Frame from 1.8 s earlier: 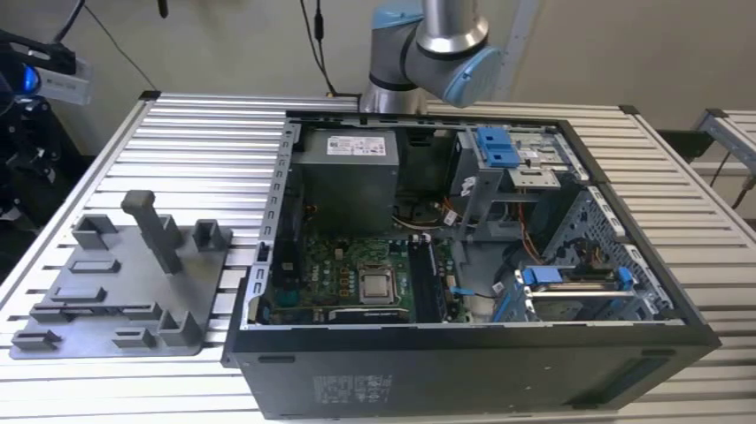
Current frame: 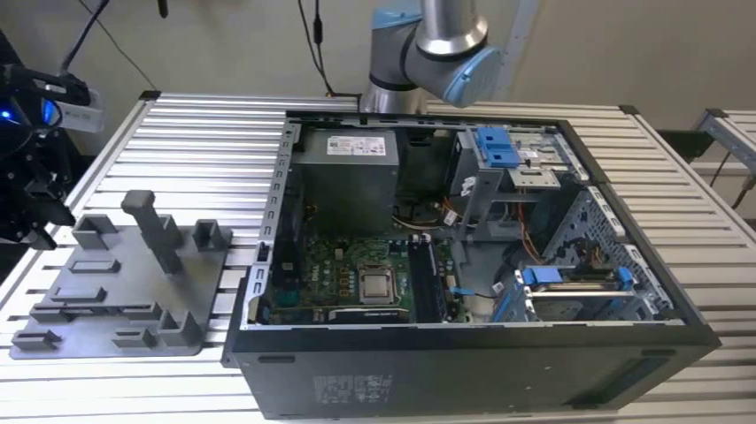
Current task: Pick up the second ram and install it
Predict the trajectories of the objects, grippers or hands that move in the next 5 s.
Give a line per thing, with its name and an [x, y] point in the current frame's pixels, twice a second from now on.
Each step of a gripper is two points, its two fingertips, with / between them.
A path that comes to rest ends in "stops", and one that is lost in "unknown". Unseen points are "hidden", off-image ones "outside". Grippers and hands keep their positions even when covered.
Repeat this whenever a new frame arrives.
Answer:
gripper: [66, 229]/[50, 252] [67, 234]/[52, 258] [69, 241]/[54, 265] [73, 248]/[59, 272] [78, 253]/[64, 277] [82, 258]/[69, 282] [86, 263]/[73, 287] [90, 269]/[77, 293] [93, 274]/[80, 297] stops

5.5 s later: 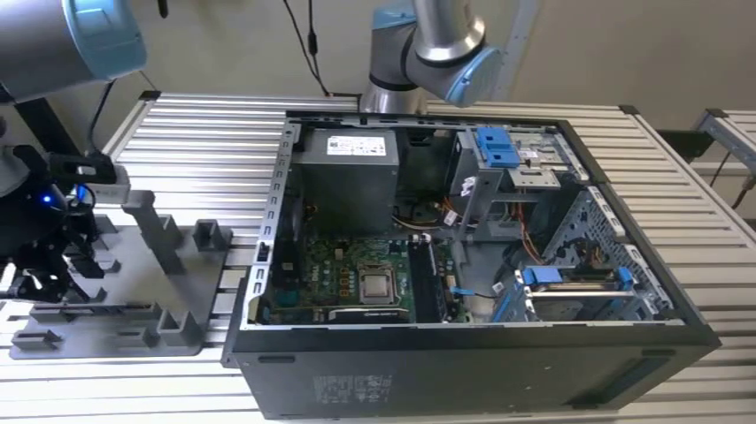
gripper: [97, 281]/[85, 304] [99, 285]/[87, 309] [99, 289]/[88, 313] [99, 296]/[88, 320] [101, 299]/[90, 323] [101, 302]/[91, 326] [102, 303]/[91, 326] [102, 303]/[92, 326] [99, 311]/[95, 319] stops

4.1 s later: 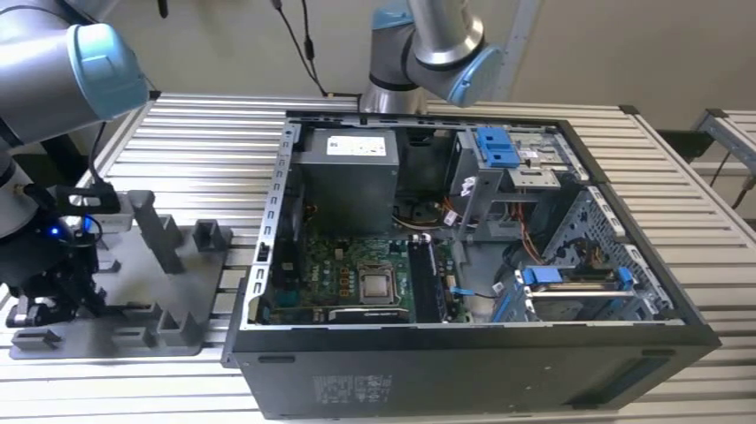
RAM stick: [93, 311] [93, 311] [93, 311] [93, 311] [92, 309] [90, 306] [86, 302] [85, 299] [83, 297] [80, 294] [77, 290]
gripper: [99, 311]/[95, 319] [98, 313]/[97, 316] [98, 313]/[97, 316] [98, 314]/[97, 316] [96, 312]/[95, 315] [93, 309]/[92, 311] [89, 305]/[88, 308] [88, 303]/[86, 306] [85, 301]/[84, 303] [82, 297]/[81, 300] [79, 294]/[77, 296]

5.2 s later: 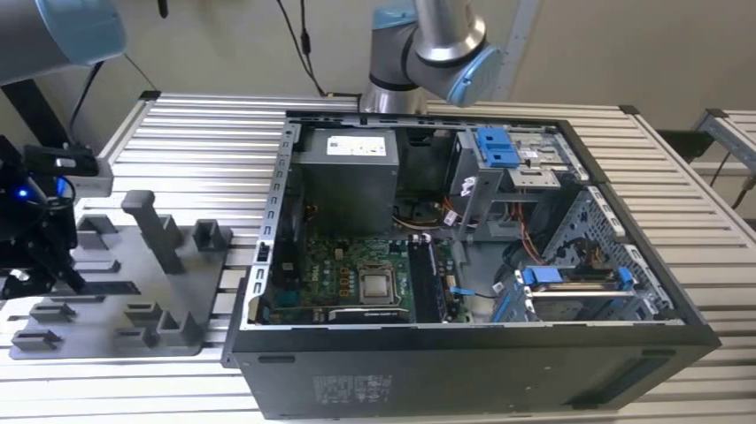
RAM stick: [76, 289] [72, 283] [68, 278] [64, 274] [60, 269] [56, 264] [52, 261] [48, 259] [43, 254] [39, 249] [34, 242]
gripper: [77, 292]/[75, 295] [72, 287]/[71, 290] [68, 283]/[67, 286] [64, 279]/[63, 281] [58, 273]/[57, 276] [54, 269]/[53, 272] [51, 266]/[50, 269] [49, 263]/[47, 266] [44, 259]/[42, 262] [37, 253]/[36, 256] [30, 246]/[28, 249]

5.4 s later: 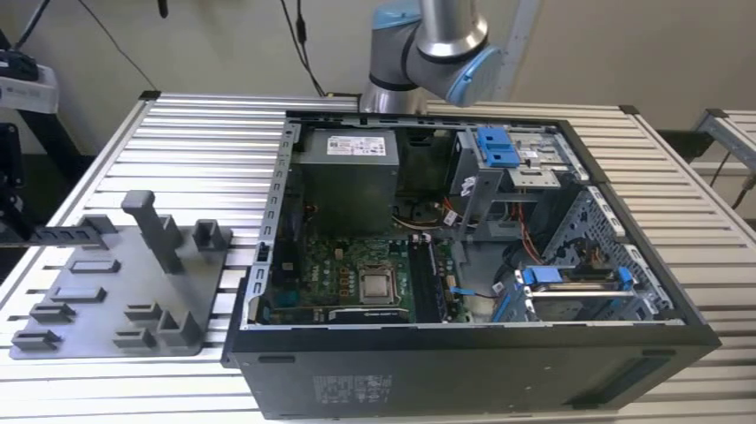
RAM stick: [30, 237] [24, 230] [18, 224] [11, 219] [5, 213] [0, 206] [0, 197] [0, 187] [0, 176] [0, 168] [0, 163]
gripper: [25, 240]/[23, 243] [18, 234]/[16, 237] [12, 228]/[10, 231] [6, 223]/[4, 226] [0, 217]/outside outside outside outside outside outside outside

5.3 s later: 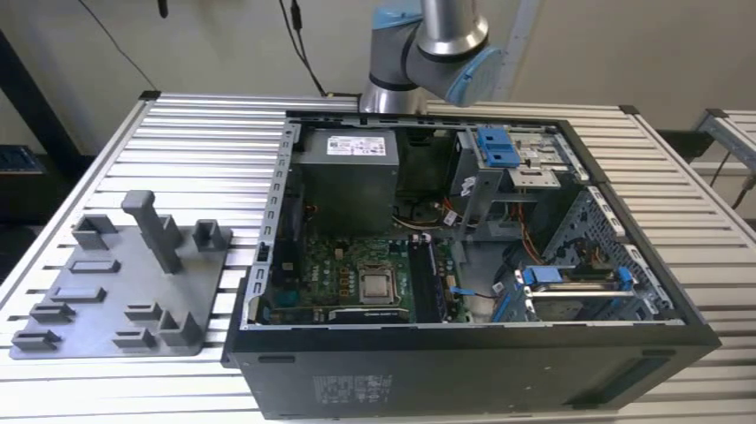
RAM stick: [0, 159] [0, 159] [0, 159] [0, 159] [3, 159] [19, 159] [35, 159] [52, 159] [69, 160] [84, 160] [97, 160]
gripper: outside outside outside outside outside [16, 164]/[13, 167] [33, 163]/[30, 167] [50, 163]/[48, 166] [68, 163]/[66, 166] [84, 163]/[82, 166] [101, 163]/[99, 166]

